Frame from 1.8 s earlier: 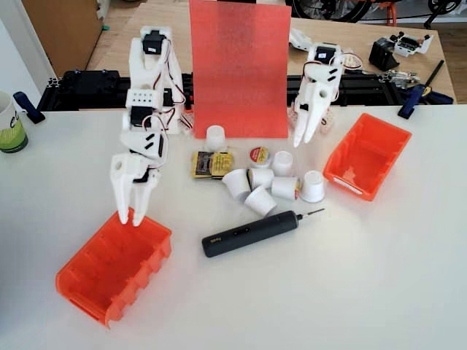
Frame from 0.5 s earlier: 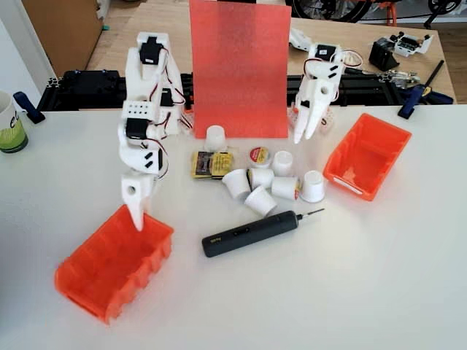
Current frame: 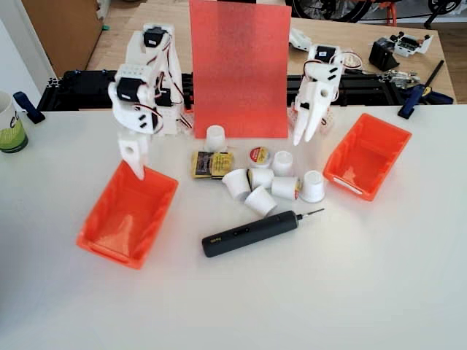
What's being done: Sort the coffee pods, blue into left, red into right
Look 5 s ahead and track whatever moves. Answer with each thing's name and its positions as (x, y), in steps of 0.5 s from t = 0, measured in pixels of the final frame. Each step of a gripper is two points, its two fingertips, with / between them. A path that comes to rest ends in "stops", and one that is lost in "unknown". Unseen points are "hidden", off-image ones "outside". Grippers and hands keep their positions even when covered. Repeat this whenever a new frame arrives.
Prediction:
large orange bin: (128, 214) (135, 182) (144, 188) (154, 193) stops
left gripper: (142, 179)/(144, 171) (146, 147)/(148, 139) (157, 147)/(159, 139) (169, 147)/(171, 140) (190, 144)/(193, 137) (212, 141)/(215, 134) (200, 140)/(202, 134) (189, 140)/(190, 133) (184, 139)/(185, 133) (185, 139)/(187, 132) (187, 140)/(189, 132)
right gripper: (306, 141)/(296, 144) (306, 144)/(295, 147) (305, 144)/(293, 147) (304, 144)/(290, 146) (312, 131)/(299, 130) (319, 117)/(307, 114) (296, 135)/(286, 123) (273, 154)/(265, 131) (264, 165)/(256, 136) (265, 166)/(256, 139) (265, 164)/(258, 141)

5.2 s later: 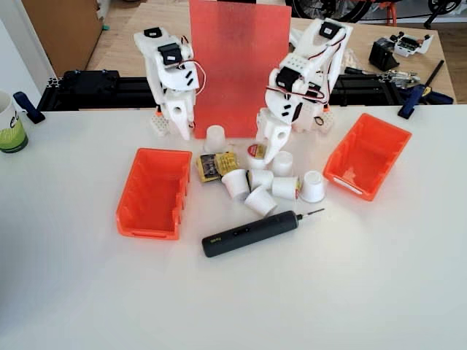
white coffee pod: (258, 156) (298, 155) (339, 154) (372, 153) (375, 153) stops
white coffee pod: (282, 163) (282, 163) (282, 163) (282, 163) (282, 163) (285, 163) (287, 163) (287, 163) (289, 163) (278, 140) (270, 120)
left gripper: (188, 140)/(190, 131) (211, 143)/(218, 130) (235, 146)/(246, 129) (256, 151)/(270, 130) (267, 163)/(282, 139) (276, 166)/(291, 143) (282, 167)/(296, 146) (285, 171)/(297, 150) (288, 168)/(295, 151) (280, 141)/(283, 131) (275, 118)/(275, 113)
right gripper: (266, 163)/(258, 142) (308, 149)/(293, 129) (350, 136)/(327, 116) (376, 127)/(346, 107) (339, 135)/(306, 118) (327, 140)/(292, 123) (328, 143)/(295, 125) (332, 146)/(301, 127) (331, 154)/(302, 135) (331, 162)/(303, 141) (336, 163)/(309, 142)

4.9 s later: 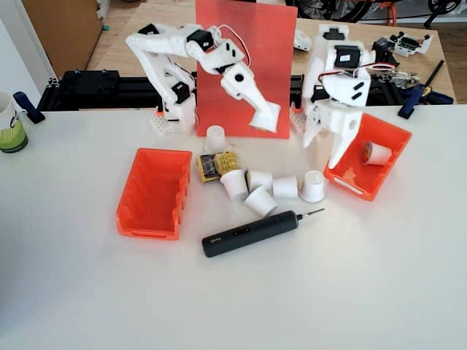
white coffee pod: (266, 117) (286, 132) (317, 138) (352, 134) (363, 149) (354, 170) stops
left gripper: (271, 114)/(271, 110) (291, 131)/(290, 125) (323, 135)/(321, 130) (360, 129)/(357, 124) (376, 123)/(370, 117) (372, 123)/(366, 117) (267, 132)/(266, 126) (226, 130)/(225, 123) (223, 131)/(223, 125) (219, 133)/(220, 126) (217, 134)/(217, 128)
right gripper: (331, 168)/(304, 147) (357, 144)/(329, 124) (391, 92)/(357, 93) (410, 73)/(372, 82) (414, 76)/(371, 85) (408, 82)/(364, 90) (336, 161)/(306, 143) (284, 185)/(278, 158) (285, 190)/(278, 164) (285, 195)/(278, 169) (287, 198)/(278, 173)

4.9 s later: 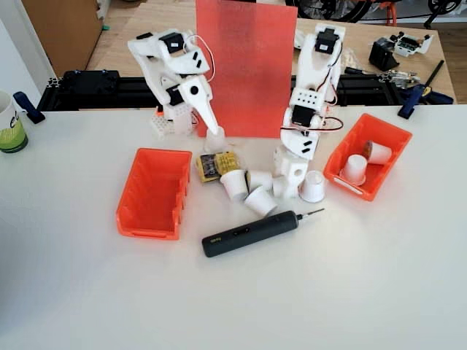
white coffee pod: (286, 187) (289, 187) (291, 187) (306, 172) (324, 154) (342, 142) (361, 152) stops
right gripper: (286, 198)/(278, 174) (291, 196)/(280, 172) (295, 193)/(283, 170) (312, 180)/(299, 157) (331, 164)/(318, 142) (350, 150)/(336, 128) (372, 144)/(349, 117) (323, 184)/(296, 159) (326, 193)/(302, 170) (326, 193)/(309, 173) (326, 192)/(307, 171)

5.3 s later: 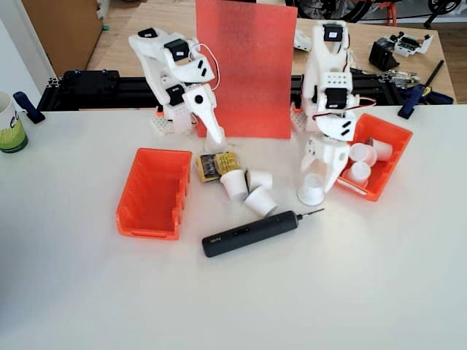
white coffee pod: (312, 190) (312, 190) (312, 190) (317, 189) (314, 188) (316, 188) (304, 182) (280, 162) (271, 136) (377, 127) (385, 144)
left gripper: (220, 143)/(220, 136) (217, 144)/(219, 137) (217, 144)/(219, 137) (217, 144)/(219, 137) (217, 144)/(218, 137) (217, 144)/(218, 137) (217, 144)/(218, 137) (216, 144)/(218, 137) (215, 144)/(217, 138) (213, 133)/(214, 127) (215, 137)/(216, 131)
right gripper: (325, 192)/(302, 171) (324, 195)/(302, 175) (319, 199)/(299, 182) (319, 199)/(303, 184) (321, 200)/(301, 181) (325, 200)/(306, 181) (311, 193)/(294, 176) (289, 172)/(267, 157) (285, 148)/(255, 134) (389, 125)/(360, 128) (387, 123)/(350, 128)

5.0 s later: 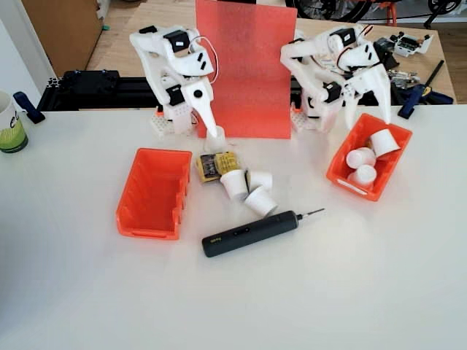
left gripper: (215, 137)/(216, 131) (208, 128)/(209, 121) (201, 119)/(202, 112) (194, 122)/(197, 115) (215, 129)/(219, 119) (210, 131)/(226, 111) (203, 138)/(222, 118) (198, 141)/(220, 122) (206, 143)/(223, 125) (209, 144)/(223, 128) (209, 137)/(222, 124)
right gripper: (387, 123)/(350, 128) (332, 155)/(309, 145) (277, 187)/(269, 161) (266, 190)/(260, 165) (271, 179)/(260, 152) (271, 179)/(259, 151) (271, 179)/(258, 151) (270, 178)/(258, 152) stops

